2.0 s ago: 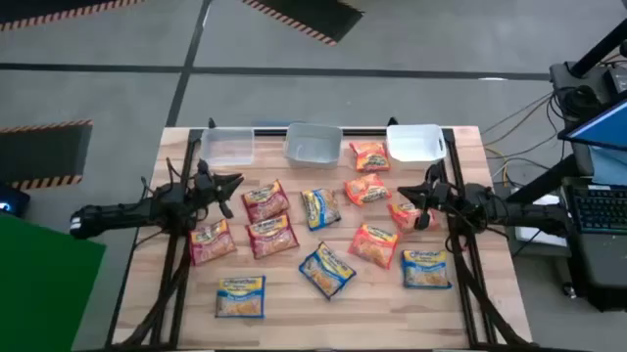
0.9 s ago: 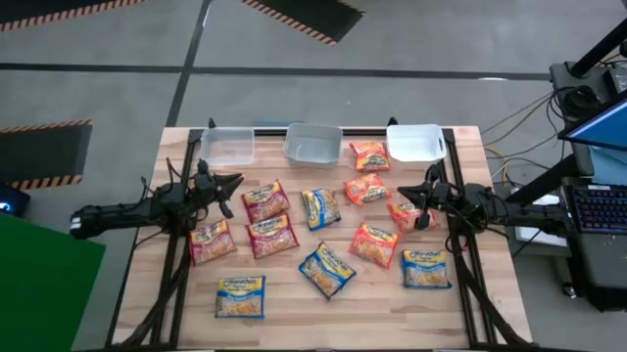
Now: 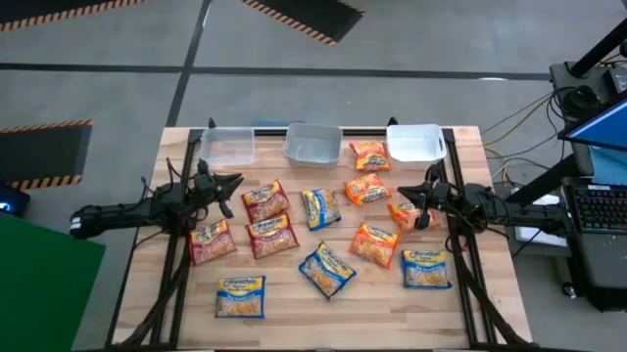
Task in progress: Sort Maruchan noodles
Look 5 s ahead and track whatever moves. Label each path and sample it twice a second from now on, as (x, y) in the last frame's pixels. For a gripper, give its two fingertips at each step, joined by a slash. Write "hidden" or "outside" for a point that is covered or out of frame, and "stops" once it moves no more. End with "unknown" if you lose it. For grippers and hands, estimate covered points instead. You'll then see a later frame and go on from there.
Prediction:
robot's left gripper: (242, 176)/(243, 178) (242, 176)/(243, 178) (243, 176)/(243, 178) (236, 167)/(236, 168) (233, 161)/(234, 162) (255, 178)/(255, 180) (284, 197)/(285, 199) (296, 209)/(297, 211) (310, 216)/(311, 218) (313, 220)/(314, 222) (300, 218)/(300, 220)
robot's right gripper: (395, 192)/(395, 192) (395, 192)/(395, 192) (394, 200)/(394, 200) (401, 201)/(401, 200) (382, 198)/(382, 198) (357, 195)/(357, 195) (344, 200)/(344, 200) (342, 200)/(342, 200) (343, 182)/(343, 181) stops

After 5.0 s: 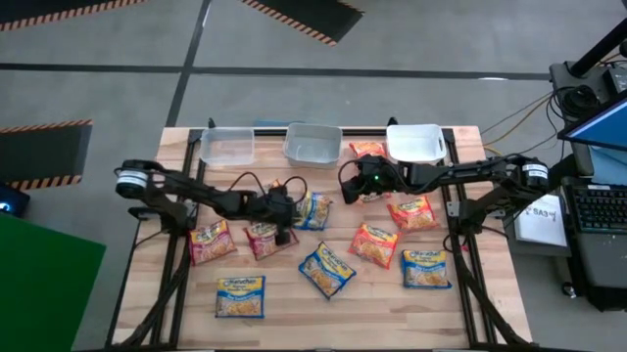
blue noodle packet: (312, 210) (312, 210) (312, 210) (312, 210) (312, 210) (312, 210) (312, 210) (311, 210) (311, 209) (312, 202) (328, 174)
robot's left gripper: (300, 218)/(300, 220) (301, 217)/(301, 219) (300, 220)/(300, 222) (299, 222)/(300, 224) (299, 222)/(299, 224) (299, 222)/(299, 224) (299, 221)/(299, 223) (299, 221)/(299, 223) (299, 221)/(299, 223) (297, 216)/(297, 218) (294, 201)/(294, 204)
robot's right gripper: (342, 184)/(342, 184) (339, 187)/(343, 185) (335, 182)/(345, 177) (325, 192)/(335, 187) (315, 200)/(324, 193) (318, 199)/(328, 191) (318, 201)/(327, 194) (307, 208)/(314, 202) (308, 207)/(310, 206) (309, 199)/(309, 199) (327, 169)/(327, 169)

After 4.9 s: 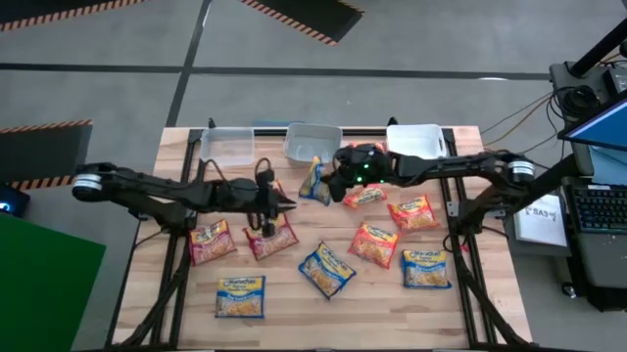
blue noodle packet: (315, 183) (380, 141) (411, 126) (410, 129) (405, 129) (404, 133) (405, 142) (406, 148) stops
robot's right gripper: (321, 177)/(321, 177) (386, 132)/(387, 132) (409, 132)/(409, 132) (407, 135)/(407, 135) (401, 133)/(401, 133) (402, 137)/(402, 137) (396, 142)/(400, 141) (390, 139)/(392, 138) (369, 161)/(371, 160) (368, 182)/(369, 181) (358, 193)/(359, 192)

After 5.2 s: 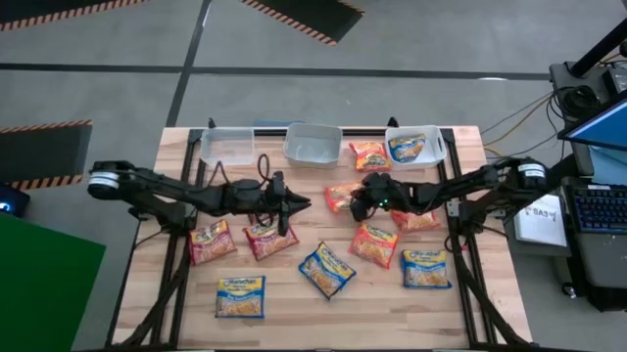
orange noodle packet: (347, 197) (347, 198) (347, 198) (348, 198) (343, 192) (336, 186) (330, 181) hidden hidden hidden hidden
robot's left gripper: (310, 202)/(311, 204) (323, 205)/(324, 210) (333, 200)/(337, 212) (338, 201)/(341, 213) (340, 203)/(342, 210) (343, 201)/(343, 202) (302, 159)/(302, 159) (229, 124)/(229, 124) (225, 138)/(225, 138) (232, 146)/(232, 146) (243, 147)/(243, 147)
robot's right gripper: (350, 193)/(351, 192) (355, 181)/(355, 179) (359, 186)/(359, 185) (360, 185)/(361, 183) (360, 184)/(361, 182) (360, 184)/(361, 182) stops

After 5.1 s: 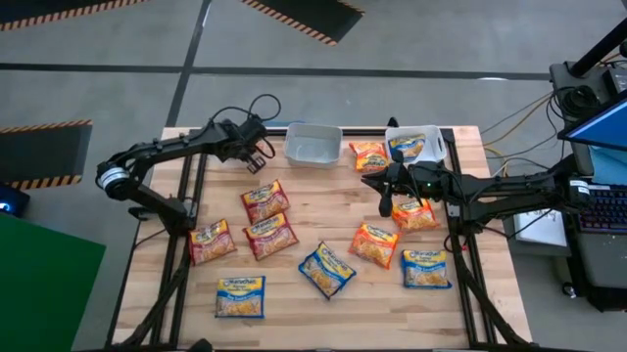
maroon noodle packet: (265, 201) (265, 201) (265, 201) (265, 201) (265, 201) (265, 201) (265, 201) (266, 201) (273, 201) (281, 202) (281, 202)
robot's left gripper: (245, 147)/(246, 149) (250, 148)/(255, 155) (272, 198)/(273, 205) (269, 209)/(270, 217) (269, 205)/(270, 212) (269, 204)/(271, 211) (258, 199)/(260, 206) (257, 203)/(258, 206) (272, 206)/(272, 208) (278, 205)/(279, 208) (261, 205)/(261, 207)
robot's right gripper: (361, 179)/(362, 177) (361, 182)/(362, 181) (354, 199)/(355, 198) (366, 205)/(367, 204) (356, 193)/(357, 192) (359, 226)/(360, 225) (349, 213)/(351, 212) (336, 203)/(340, 199) (336, 202)/(340, 199) (333, 198)/(338, 195) (313, 191)/(317, 189)

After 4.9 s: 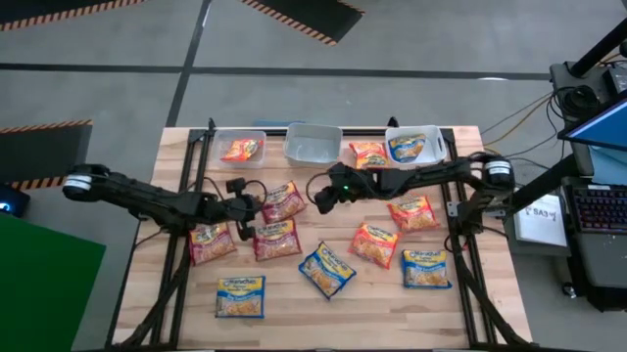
maroon noodle packet: (281, 202) (281, 202) (281, 202) (282, 202) (283, 201) (283, 202) (282, 202) (284, 202) (293, 194) (309, 169) (320, 148)
robot's left gripper: (262, 204)/(262, 207) (262, 206)/(262, 208) (263, 207)/(263, 209) (264, 208)/(264, 210) (267, 209)/(268, 211) (267, 207)/(268, 209) (270, 207)/(271, 209) (270, 206)/(271, 208) (266, 196)/(267, 199) (260, 178)/(261, 181) (253, 165)/(254, 167)
robot's right gripper: (317, 193)/(321, 190) (300, 191)/(305, 188) (302, 188)/(303, 187) (300, 194)/(307, 189) (297, 201)/(307, 194) (292, 200)/(301, 193) (284, 203)/(289, 199) (286, 203)/(286, 203) (292, 192)/(292, 192) (310, 160)/(310, 160) (322, 130)/(322, 130)

